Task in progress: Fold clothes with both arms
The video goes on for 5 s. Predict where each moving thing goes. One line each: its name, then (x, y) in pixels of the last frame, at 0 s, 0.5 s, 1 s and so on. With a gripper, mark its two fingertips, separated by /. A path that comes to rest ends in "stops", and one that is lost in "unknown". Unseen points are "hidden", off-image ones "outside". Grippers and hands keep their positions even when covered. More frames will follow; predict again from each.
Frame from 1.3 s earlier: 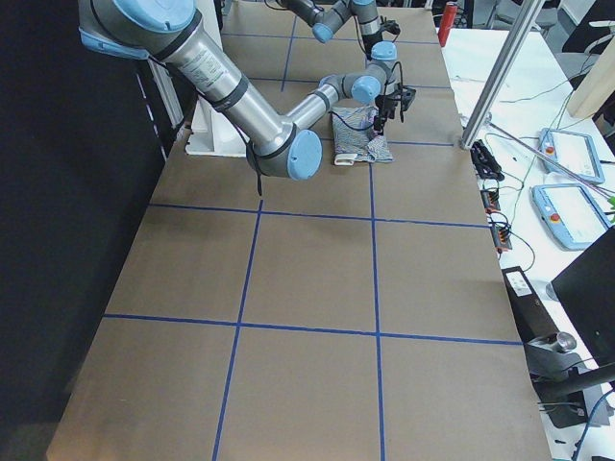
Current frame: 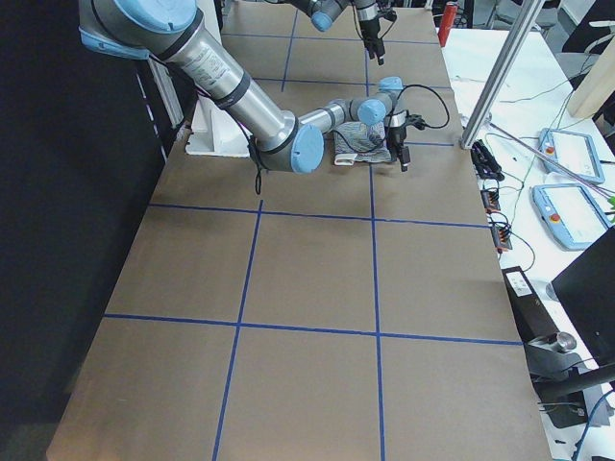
robot's left gripper: (373, 61)/(381, 66) (372, 59)/(380, 65) (371, 46)/(375, 53) (377, 21)/(377, 29) (376, 2)/(373, 11) outside outside outside stops
robot's right gripper: (394, 162)/(403, 171) (414, 169)/(426, 180) (416, 177)/(428, 193) (411, 216)/(425, 239) (391, 261)/(404, 290) (371, 271)/(380, 304) (346, 270)/(352, 303) (338, 281)/(342, 315) (335, 290)/(338, 325) stops

